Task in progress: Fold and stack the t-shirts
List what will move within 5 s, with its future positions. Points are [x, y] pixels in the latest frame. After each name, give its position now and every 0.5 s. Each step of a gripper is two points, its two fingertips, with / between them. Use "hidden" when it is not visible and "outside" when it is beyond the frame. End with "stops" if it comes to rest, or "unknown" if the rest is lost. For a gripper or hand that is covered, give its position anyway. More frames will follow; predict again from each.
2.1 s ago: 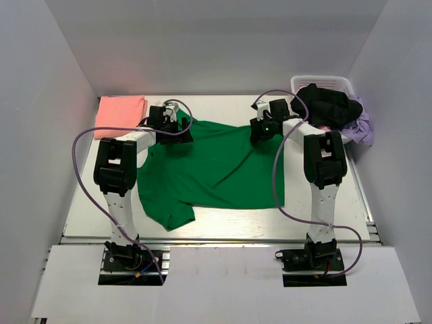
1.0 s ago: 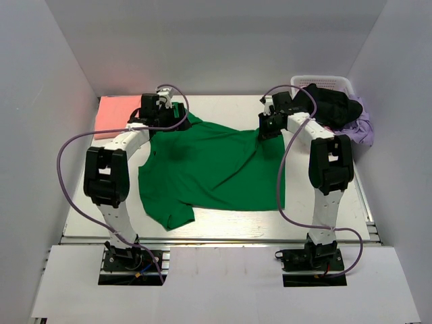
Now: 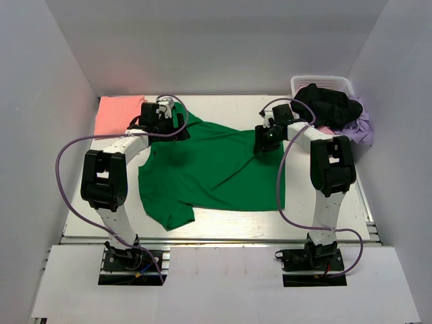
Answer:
robot's left gripper: [173, 137]/[190, 136] [173, 137]/[190, 136] [173, 137]/[190, 136] [173, 137]/[190, 136] [173, 137]/[190, 136] [174, 137]/[190, 136] [174, 139]/[190, 138] [173, 140]/[190, 140] [173, 143]/[190, 142] [172, 147]/[189, 147] [171, 147]/[188, 147]
robot's right gripper: [254, 152]/[261, 151] [251, 146]/[259, 145] [257, 146]/[268, 145] [252, 147]/[261, 146] [253, 145]/[257, 145] [257, 144]/[257, 144] [267, 138]/[267, 138] [284, 145]/[284, 145] [275, 145]/[275, 145] [269, 147]/[279, 148] [266, 155]/[276, 154]

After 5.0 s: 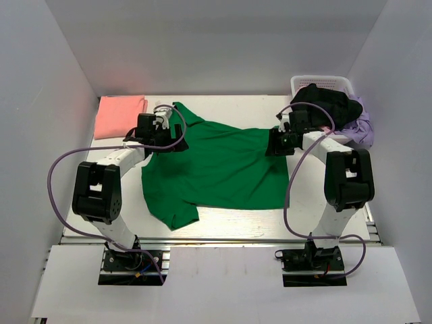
green t-shirt: [210, 167] [210, 167] [214, 167] [217, 167] [217, 167] [217, 166] [218, 165] [219, 164] stops
robot's left gripper: [171, 147]/[188, 147] [169, 148]/[186, 147] [168, 146]/[186, 145] [167, 149]/[185, 148] [165, 161]/[183, 158] [174, 160]/[190, 158] [174, 159]/[190, 157] [172, 160]/[188, 158] stops
robot's right gripper: [266, 154]/[276, 154] [273, 159]/[273, 159] [286, 156]/[286, 156] [283, 159]/[283, 159] [276, 150]/[285, 152] [287, 170]/[296, 171] [278, 172]/[282, 172] [293, 166]/[293, 166] [295, 175]/[297, 175] [291, 173]/[299, 174] [290, 185]/[295, 185]

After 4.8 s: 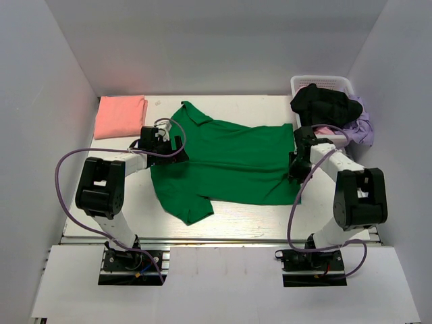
green t-shirt: [221, 163] [222, 163] [221, 171] [221, 171] [221, 170] [223, 158] [216, 151] [211, 149] stops
robot's left gripper: [171, 161]/[187, 158] [170, 161]/[187, 159] [169, 162]/[186, 159] [175, 131]/[191, 130] [187, 123]/[202, 123] [177, 118]/[193, 115] [156, 116]/[172, 110] [174, 120]/[193, 119] [180, 200]/[200, 204] [182, 206]/[199, 210] [193, 205]/[193, 205]
robot's right gripper: [291, 182]/[297, 183] [294, 185]/[297, 186] [293, 210]/[303, 214] [286, 155]/[295, 157] [273, 147]/[282, 148] [262, 121]/[275, 122] [261, 106]/[278, 104] [265, 113]/[284, 113] [277, 155]/[296, 161] [282, 162]/[301, 169] [284, 162]/[302, 169]

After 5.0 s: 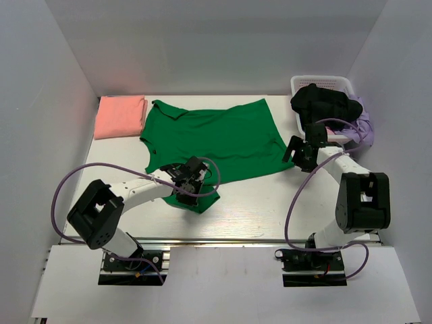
green t-shirt: [211, 149] [211, 149] [211, 149] [211, 149] [214, 151] [219, 157] [220, 154] [221, 148] [220, 145] stops
robot's left gripper: [193, 205]/[193, 205] [192, 206]/[192, 206] [185, 203]/[203, 208] [191, 207]/[192, 207] [189, 203]/[189, 203] [186, 206]/[186, 206] [187, 164]/[187, 164] [175, 137]/[175, 137] [169, 125]/[169, 125] [168, 120]/[179, 120] [162, 124]/[182, 122]
robot's right gripper: [284, 162]/[302, 169] [284, 166]/[292, 170] [284, 163]/[294, 168] [285, 163]/[293, 167] [291, 170]/[291, 170] [295, 188]/[295, 188] [295, 168]/[295, 168] [294, 156]/[294, 156] [292, 139]/[292, 139] [281, 130]/[286, 132] [264, 130]/[281, 133]

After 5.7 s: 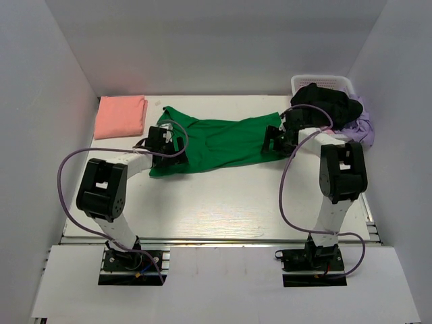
green t-shirt: [217, 144] [213, 167] [214, 173] [214, 173] [214, 173] stops
robot's left gripper: [169, 165]/[187, 161] [162, 195]/[180, 189] [153, 143]/[172, 135] [152, 140]/[170, 134] [166, 134]/[168, 133] [168, 128]/[168, 128] [166, 132]/[166, 132] [166, 133]/[166, 133] stops
robot's right gripper: [262, 153]/[279, 157] [264, 183]/[281, 186] [265, 157]/[284, 158] [267, 149]/[286, 152] [267, 150]/[286, 153] [266, 144]/[285, 147] [268, 140]/[285, 144] [270, 136]/[285, 141] [271, 132]/[285, 136] [268, 128]/[282, 131] [276, 132]/[276, 132]

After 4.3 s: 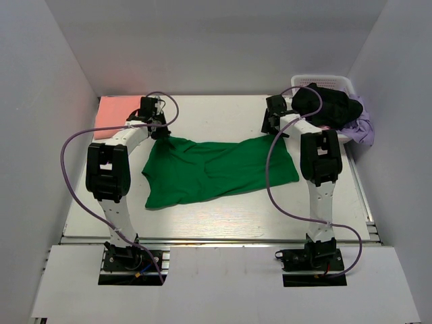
green t-shirt: [215, 170] [215, 170] [216, 171] [221, 174] [222, 177] [223, 179] [221, 180] [221, 181] [219, 176] [214, 167] [210, 160]
robot's left gripper: [168, 135]/[168, 135] [168, 135]/[168, 135] [167, 138]/[167, 138] [170, 164]/[170, 164] [172, 193]/[172, 193] [169, 204]/[177, 200] [163, 194]/[179, 187] [159, 182]/[172, 177] [159, 180]/[169, 176] [171, 124]/[180, 121] [205, 104]/[217, 101]
robot's right gripper: [269, 132]/[283, 135] [271, 130]/[279, 131] [278, 132]/[278, 132] [283, 132]/[283, 132] [286, 131]/[286, 131] [285, 146]/[285, 146] [279, 141]/[299, 147] [257, 145]/[276, 147] [254, 160]/[271, 162] [240, 192]/[256, 189] [215, 227]/[220, 212]

